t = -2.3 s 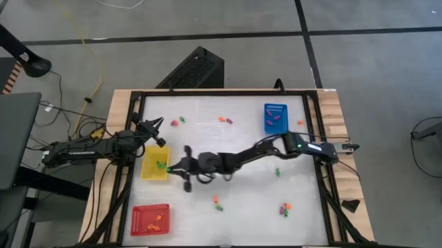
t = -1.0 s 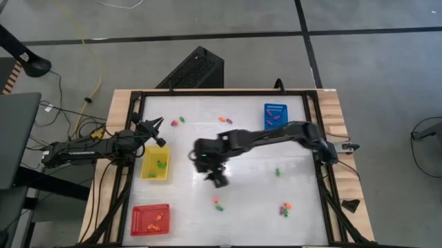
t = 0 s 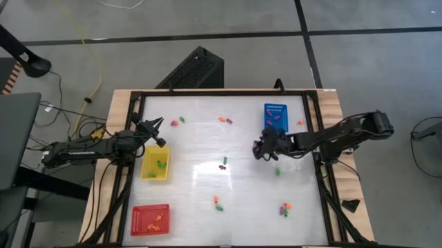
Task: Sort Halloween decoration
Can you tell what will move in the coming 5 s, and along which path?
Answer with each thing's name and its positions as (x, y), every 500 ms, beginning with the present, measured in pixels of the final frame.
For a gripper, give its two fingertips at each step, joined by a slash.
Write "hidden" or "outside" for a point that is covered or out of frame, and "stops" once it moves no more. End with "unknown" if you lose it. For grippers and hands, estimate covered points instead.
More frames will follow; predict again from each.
green Halloween toy: (278, 172) hidden hidden hidden hidden hidden (209, 178) (174, 171) hidden (160, 174) (160, 174)
robot's right gripper: (254, 141)/(260, 137) (258, 149)/(264, 146) (274, 164)/(280, 161) (271, 170)/(277, 167) (276, 175)/(280, 173) (267, 168)/(269, 167) (217, 180)/(217, 179) (170, 174)/(170, 172) (154, 166)/(154, 163) (160, 171)/(159, 164) (201, 150)/(199, 144)

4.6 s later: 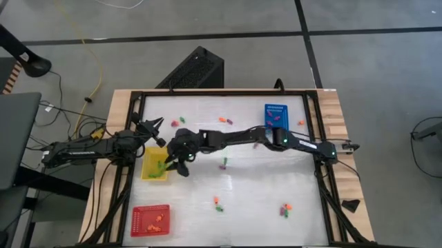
purple Halloween toy: (229, 121) hidden (229, 121) (229, 121) (229, 121) hidden hidden hidden (278, 129) stops
robot's right gripper: (166, 171)/(165, 164) (211, 141)/(210, 136) (227, 121)/(229, 116) (228, 122)/(232, 117) (228, 123)/(229, 121) (252, 120)/(252, 119) (274, 115)/(278, 112) (274, 116)/(282, 108) (273, 127)/(281, 118) (230, 136)/(235, 126) (270, 199)/(268, 187)

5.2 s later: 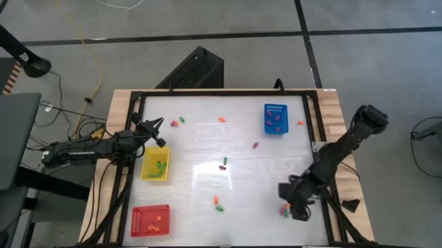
robot's right gripper: (289, 212)/(288, 200) (292, 213)/(293, 200) (283, 211)/(284, 204) (284, 210)/(284, 209) (284, 209)/(285, 204) (285, 210)/(291, 202) (287, 211)/(293, 204) (288, 208)/(292, 204) (285, 195)/(286, 195) (284, 197)/(286, 194) (280, 197)/(287, 191)

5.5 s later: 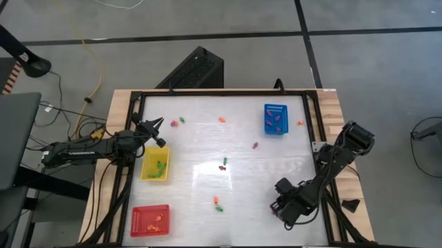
orange Halloween toy: hidden hidden hidden hidden hidden hidden hidden (220, 176) (201, 175) (175, 220) (170, 221)
robot's right gripper: (281, 201)/(286, 197) (282, 200)/(284, 198) (279, 197)/(279, 196) (280, 197)/(283, 194) (278, 202)/(283, 196) (281, 198)/(281, 198) (262, 195)/(262, 194) (216, 169)/(216, 168) (204, 170)/(204, 169) (174, 218)/(174, 217) (158, 221)/(158, 219)

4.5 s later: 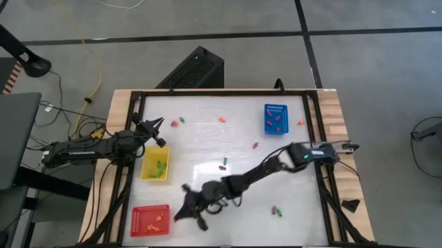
orange Halloween toy: (175, 220) (170, 221) (166, 221) stops
robot's right gripper: (174, 218)/(174, 217) (158, 221)/(158, 219) (170, 217)/(168, 213) (240, 195)/(238, 191) (245, 172)/(244, 167) (227, 184)/(225, 177) (220, 174)/(218, 165) (222, 174)/(220, 165) (222, 171)/(221, 167) (223, 164)/(223, 163) (262, 128)/(262, 128)

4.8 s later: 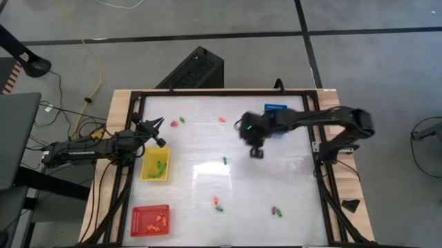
orange Halloween toy: (222, 119) (222, 119) (222, 119) (222, 119) (222, 119) (222, 119) (222, 119) (222, 119) (204, 152) (182, 194) (158, 229)
robot's right gripper: (246, 143)/(246, 143) (272, 113)/(272, 113) (274, 116)/(277, 111) (262, 141)/(262, 135) (225, 134)/(227, 128) (219, 123)/(221, 118) (222, 123)/(225, 116) (223, 120)/(224, 118) (209, 136)/(209, 135) (183, 194)/(183, 192) (160, 227)/(159, 225)

